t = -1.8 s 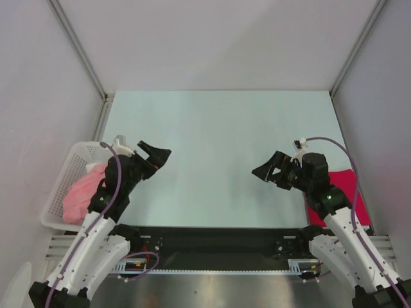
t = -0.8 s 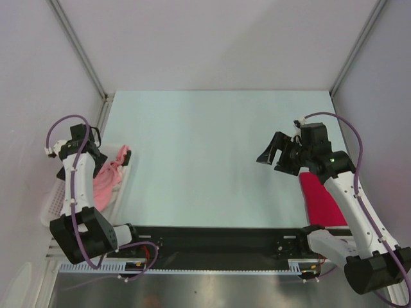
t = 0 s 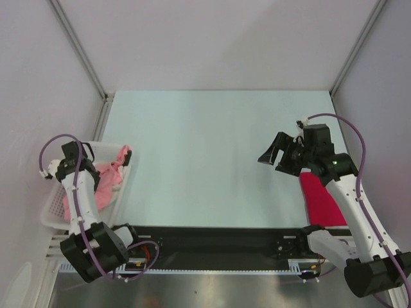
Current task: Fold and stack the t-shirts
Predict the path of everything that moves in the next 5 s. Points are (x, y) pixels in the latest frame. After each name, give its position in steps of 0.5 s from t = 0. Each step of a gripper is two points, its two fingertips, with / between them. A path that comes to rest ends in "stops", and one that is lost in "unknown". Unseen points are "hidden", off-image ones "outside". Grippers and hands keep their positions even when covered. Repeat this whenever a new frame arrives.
pink t-shirt: (92, 187) (99, 151) (165, 134) (209, 151) (219, 160) (219, 160) (219, 160) (219, 160) (219, 160) (217, 150) (201, 147)
robot's left gripper: (92, 189)/(92, 189) (87, 114)/(87, 114) (148, 72)/(148, 72) (206, 139)/(209, 137) (197, 160)/(204, 159) (203, 178)/(206, 177) (198, 179)/(205, 178) (205, 179)/(208, 178) (208, 178)/(208, 178) (208, 139)/(208, 139) (151, 72)/(151, 72)
robot's right gripper: (260, 160)/(276, 168) (255, 163)/(272, 169) (256, 164)/(273, 172) (257, 174)/(275, 181) (239, 193)/(252, 195) (237, 179)/(240, 181) (227, 177)/(231, 180) (227, 176)/(231, 179) (230, 177)/(230, 177) (240, 151)/(240, 151) (229, 131)/(229, 131)

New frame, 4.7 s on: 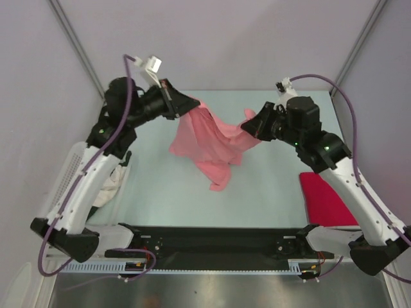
pink t-shirt: (212, 142) (191, 152) (175, 163) (224, 182) (230, 182) (230, 182) (228, 179) (220, 167) (220, 163) stops
robot's left gripper: (199, 102)/(199, 102) (80, 76)/(80, 76) (131, 52)/(131, 52) (220, 101)/(223, 101) (187, 119)/(199, 119) (189, 181)/(202, 181) (185, 170)/(197, 166) (164, 109)/(177, 106) (184, 137)/(197, 137) (195, 201)/(204, 200) (191, 210)/(198, 206)
robot's right gripper: (242, 126)/(242, 126) (223, 143)/(223, 143) (233, 115)/(233, 115) (285, 131)/(285, 131) (297, 148)/(310, 157) (262, 167)/(283, 172) (243, 184)/(262, 186) (204, 152)/(219, 158) (234, 145)/(248, 155) (253, 173)/(266, 182) (227, 201)/(240, 207)

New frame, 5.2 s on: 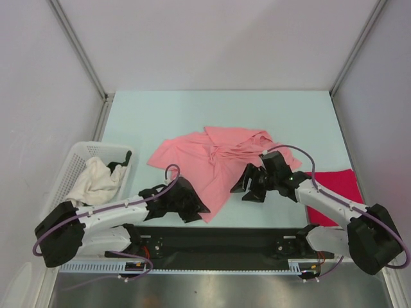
pink t-shirt: (220, 163) (220, 163) (220, 163) (220, 163) (220, 162) (223, 156) (226, 154) (226, 155) (226, 155) (226, 154) (225, 149)
robot's left gripper: (201, 217)/(209, 211) (203, 224)/(209, 217) (207, 222)/(211, 217) (207, 222)/(210, 217) (205, 216)/(205, 216) (166, 163)/(166, 163) (170, 158)/(170, 158) (177, 158)/(177, 158) stops
robot's right gripper: (231, 192)/(242, 199) (228, 194)/(236, 200) (238, 189)/(245, 196) (241, 188)/(248, 195) (248, 187)/(255, 194) (273, 163)/(280, 171) (294, 170)/(297, 173) (298, 168)/(301, 171) (295, 167)/(299, 170) (295, 167)/(299, 170) (296, 165)/(296, 165)

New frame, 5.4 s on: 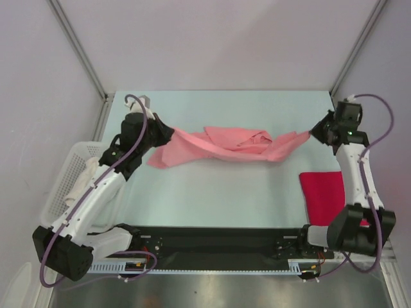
pink t-shirt: (225, 146) (215, 108) (207, 125) (247, 159) (239, 146) (238, 149) (239, 150) (238, 152) (237, 154) stops
robot's left gripper: (172, 129)/(172, 129) (117, 42)/(117, 42) (41, 41)/(41, 41) (161, 72)/(161, 72) (180, 95)/(180, 95) (179, 94)/(179, 94) (185, 101)/(185, 101) (176, 97)/(176, 97) (176, 106)/(176, 106) (175, 117)/(175, 117) (171, 121)/(174, 120)
robot's right gripper: (311, 132)/(311, 132) (366, 55)/(366, 55) outside (344, 65)/(344, 65) (310, 100)/(310, 100) (303, 104)/(303, 104) (318, 108)/(318, 108) (307, 122)/(307, 122) (305, 133)/(305, 133) (305, 139)/(305, 139) (303, 152)/(304, 154)

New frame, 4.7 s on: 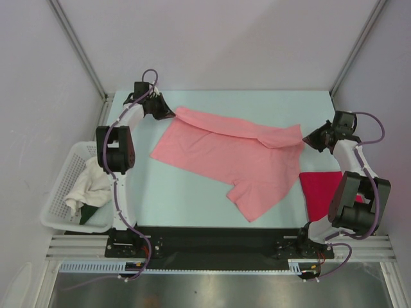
robot's left gripper: (174, 116)/(174, 116) (164, 126)/(175, 121) (174, 112)/(182, 109) (180, 111)/(185, 108) (182, 108)/(183, 107) (183, 106)/(183, 106) (184, 105)/(184, 105) (182, 104)/(182, 104) (183, 110)/(184, 109) stops
robot's right gripper: (305, 140)/(305, 140) (301, 150)/(308, 159) (296, 130)/(304, 138) (299, 132)/(306, 139) (299, 131)/(304, 137) (297, 134)/(302, 140) (298, 130)/(302, 135) (296, 131)/(298, 133) stops

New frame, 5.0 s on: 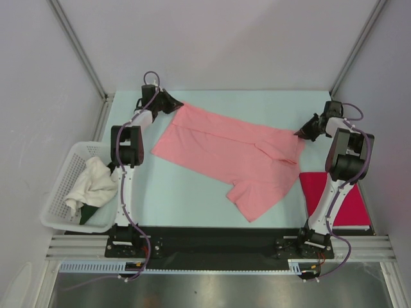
pink t-shirt: (235, 154) (237, 153) (237, 153) (237, 153) (237, 153) (237, 153) (237, 153) (237, 152) (235, 149) (234, 146) (238, 142)
robot's left gripper: (183, 105)/(183, 105) (183, 105)/(185, 103) (164, 102)/(170, 98) (170, 119)/(175, 114) (174, 122)/(178, 119) (178, 120)/(178, 120) (179, 116)/(179, 116) (181, 111)/(181, 111) (183, 99)/(183, 99) (187, 77)/(187, 77) (187, 80)/(187, 80)
robot's right gripper: (297, 135)/(297, 135) (302, 137)/(302, 137) (307, 131)/(310, 134) (306, 134)/(315, 142) (294, 139)/(302, 147) (292, 143)/(298, 149) (294, 160)/(298, 168) (291, 159)/(294, 167) (295, 152)/(295, 152) (304, 121)/(304, 121) (317, 101)/(317, 101)

